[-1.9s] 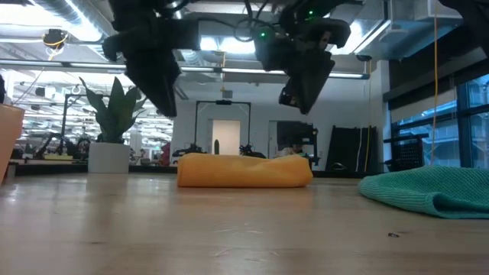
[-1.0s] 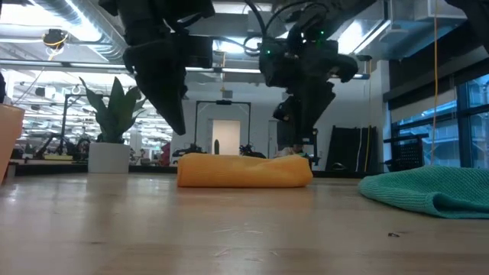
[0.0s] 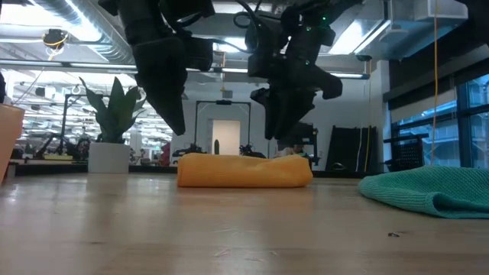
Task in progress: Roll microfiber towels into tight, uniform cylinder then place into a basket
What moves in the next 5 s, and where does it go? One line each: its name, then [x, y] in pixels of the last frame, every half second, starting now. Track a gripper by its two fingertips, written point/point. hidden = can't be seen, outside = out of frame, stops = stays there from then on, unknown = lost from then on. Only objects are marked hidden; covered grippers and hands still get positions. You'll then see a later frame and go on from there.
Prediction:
orange rolled towel: [244, 171] [244, 171] [244, 171] [244, 171] [244, 171] [244, 171] [243, 171] [241, 171] [233, 163] [217, 143] [192, 103]
robot's left gripper: [181, 133]/[182, 131] [180, 133]/[181, 131] [180, 133]/[181, 132] [180, 133]/[181, 132] [180, 133]/[181, 131] [180, 133]/[180, 131] [179, 133]/[180, 132] [179, 133]/[180, 131] [180, 93]/[182, 87] [150, 66]/[151, 58] [116, 52]/[117, 45]
robot's right gripper: [276, 138]/[268, 138] [270, 146]/[260, 147] [264, 144]/[256, 145] [261, 142]/[247, 142] [253, 155]/[241, 153] [254, 171]/[242, 169] [257, 191]/[246, 188] [254, 191]/[250, 190] [251, 186]/[250, 186] [221, 140]/[221, 140] [199, 101]/[199, 101]

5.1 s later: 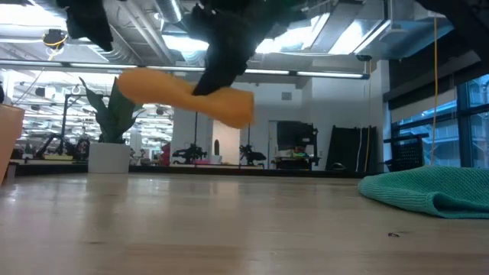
orange rolled towel: [186, 95] [147, 50] [136, 41] [98, 26] [50, 20] [12, 36] [7, 78] [17, 98] [35, 81] [54, 64] [67, 87]
orange plastic basket: [6, 142] [6, 142] [6, 142] [6, 142] [6, 142] [6, 142] [6, 144] [13, 146] [32, 149] [50, 152] [56, 153]
robot's left gripper: [110, 49]/[110, 42] [80, 36]/[79, 26] [69, 31]/[67, 21] [54, 15]/[46, 3] [44, 13]/outside [38, 13]/outside stops
robot's right gripper: [195, 97]/[195, 98] [156, 54]/[156, 55] [145, 40]/[145, 41] outside outside outside outside outside outside/[2, 91] [18, 32]/[21, 36] [10, 71]/[13, 74]

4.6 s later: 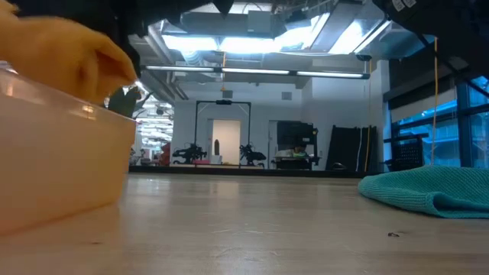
orange rolled towel: [57, 61] [69, 93] [82, 125] [81, 139] [76, 150] [75, 153] [75, 153] hidden hidden hidden hidden
orange plastic basket: [53, 153] [57, 153] [60, 153] stops
robot's left gripper: [38, 13]/[25, 0] [38, 13]/[25, 0] [23, 2]/outside stops
robot's right gripper: [5, 20]/[8, 25] [18, 90]/[20, 93] [32, 118]/[34, 120] [35, 128]/[37, 130] [24, 128]/[31, 133] [23, 128]/[30, 133] [21, 128]/[30, 132] [7, 88]/[26, 101] [55, 96]/[71, 113] [65, 122]/[80, 136] [85, 71]/[98, 90]

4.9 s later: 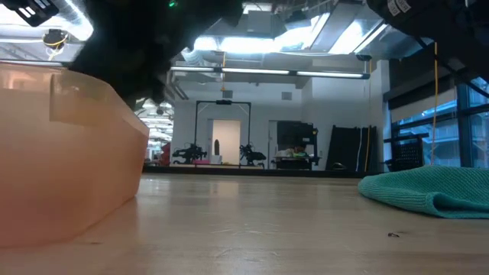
orange plastic basket: [64, 154] [55, 153] [46, 152] [37, 151] [26, 152] stops
robot's left gripper: [21, 1]/outside [23, 2]/outside [25, 3]/outside outside [18, 3]/outside outside outside outside outside stops
robot's right gripper: [66, 84]/[80, 103] [176, 100]/[185, 108] [177, 140]/[186, 148] [75, 120]/[97, 144] [56, 106]/[78, 137] [201, 81]/[208, 95] [279, 65]/[280, 72] [384, 66]/[386, 74] outside outside outside

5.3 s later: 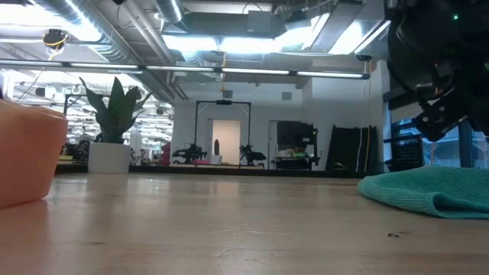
teal microfiber towel: [439, 192] [404, 178] [370, 165] [341, 154] [332, 155] [330, 155] [330, 155] [331, 155] [333, 155] [335, 151] [302, 126]
robot's left gripper: outside outside outside [158, 10]/outside [238, 69]/[239, 64] [263, 132]/[265, 130] [259, 144]/[262, 145] [250, 174]/[254, 175] [245, 187]/[250, 187] [244, 177]/[244, 177] [223, 98]/[223, 98]
robot's right gripper: outside outside [393, 94]/[393, 94] [330, 84]/[331, 84] [318, 89]/[318, 89] [320, 88]/[320, 88] [320, 88]/[320, 88] [320, 88]/[320, 89] [320, 88]/[320, 88] [326, 90]/[326, 90] [333, 63]/[333, 64]

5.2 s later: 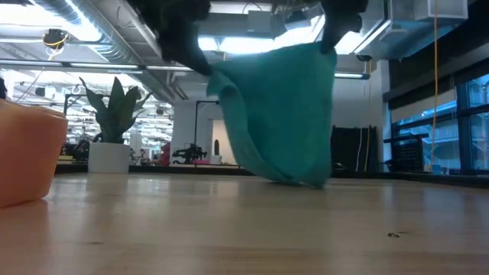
teal microfiber towel: [279, 111] [274, 118] [298, 132] [301, 131] [293, 117] [286, 97] [283, 96] [280, 95] [282, 94] stops
robot's left gripper: [209, 74]/[209, 74] [194, 21]/[194, 21] [196, 32]/[196, 32] [222, 54]/[222, 53] [266, 77]/[267, 75] [297, 69]/[301, 67] [292, 80]/[298, 78] [295, 79]/[301, 78] [299, 73]/[305, 71] [301, 74]/[308, 73] [303, 76]/[310, 74]
robot's right gripper: [324, 54]/[324, 55] [312, 63]/[313, 63] [302, 61]/[302, 61] [301, 61]/[301, 61] [292, 47]/[292, 47] [290, 24]/[290, 25] [286, 25]/[286, 25] stops

